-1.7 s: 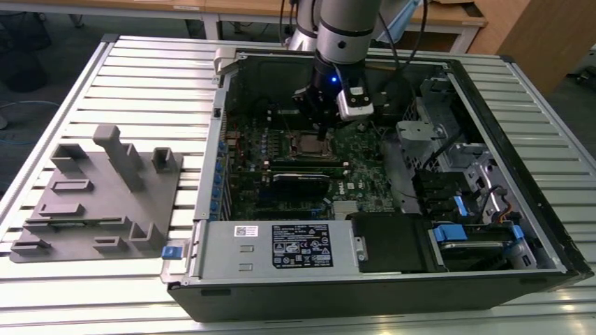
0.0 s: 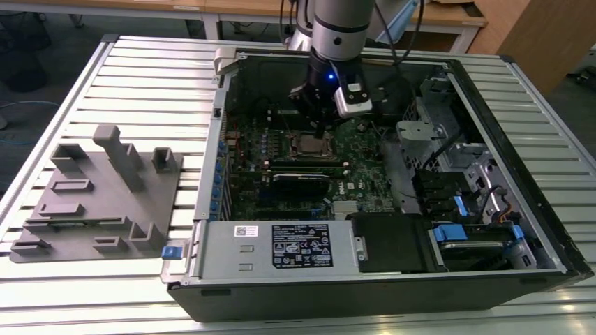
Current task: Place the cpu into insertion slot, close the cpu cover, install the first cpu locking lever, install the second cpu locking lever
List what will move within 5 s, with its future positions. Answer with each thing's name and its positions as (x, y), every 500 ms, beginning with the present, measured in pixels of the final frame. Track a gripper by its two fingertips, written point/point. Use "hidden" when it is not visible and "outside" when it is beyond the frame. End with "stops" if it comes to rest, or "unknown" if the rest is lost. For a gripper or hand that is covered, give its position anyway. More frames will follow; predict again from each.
gripper: (320, 142)/(320, 142) (317, 142)/(316, 142) (313, 143)/(313, 143) (308, 144)/(308, 144) (305, 146)/(305, 146) (305, 146)/(305, 146) (302, 147)/(302, 147) stops

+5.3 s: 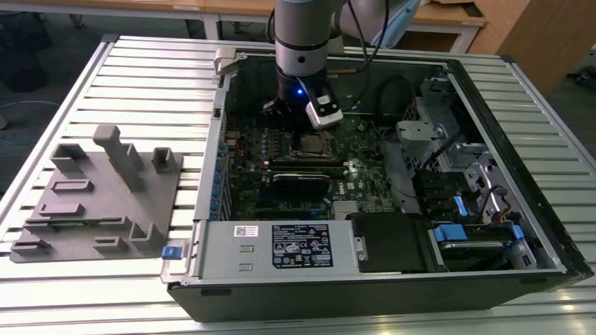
gripper: (298, 150)/(298, 150) (298, 151)/(298, 151) (298, 151)/(298, 151) (298, 150)/(298, 150) (298, 146)/(298, 146) (298, 146)/(298, 146) (301, 146)/(301, 146) (309, 146)/(309, 146) (315, 146)/(315, 146) stops

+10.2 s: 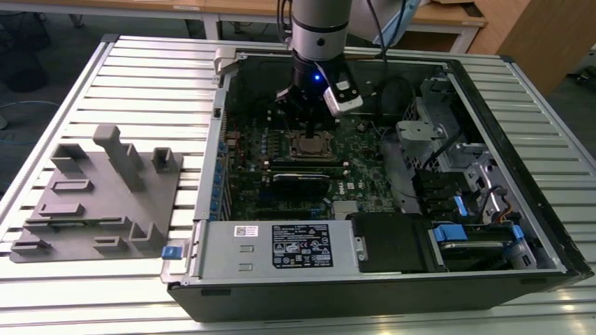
gripper: (311, 141)/(311, 141) (311, 138)/(311, 138) (311, 136)/(311, 136) (311, 131)/(311, 131) (311, 131)/(310, 131) (307, 131)/(307, 131) stops

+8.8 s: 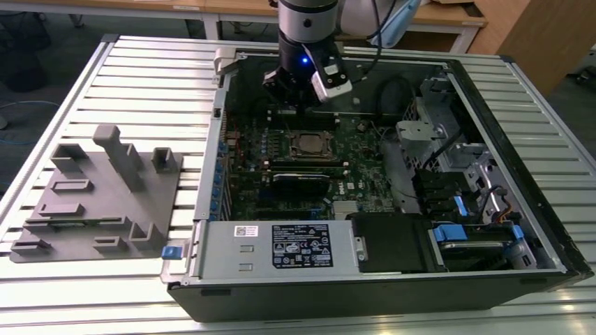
gripper: (301, 125)/(301, 125) (301, 125)/(301, 125) (301, 125)/(301, 125) (300, 125)/(300, 125) (300, 125)/(299, 125) (298, 125)/(298, 125) (297, 125)/(297, 125) (296, 125)/(296, 125) (294, 125)/(294, 125) (291, 125)/(291, 125) (287, 124)/(287, 124)

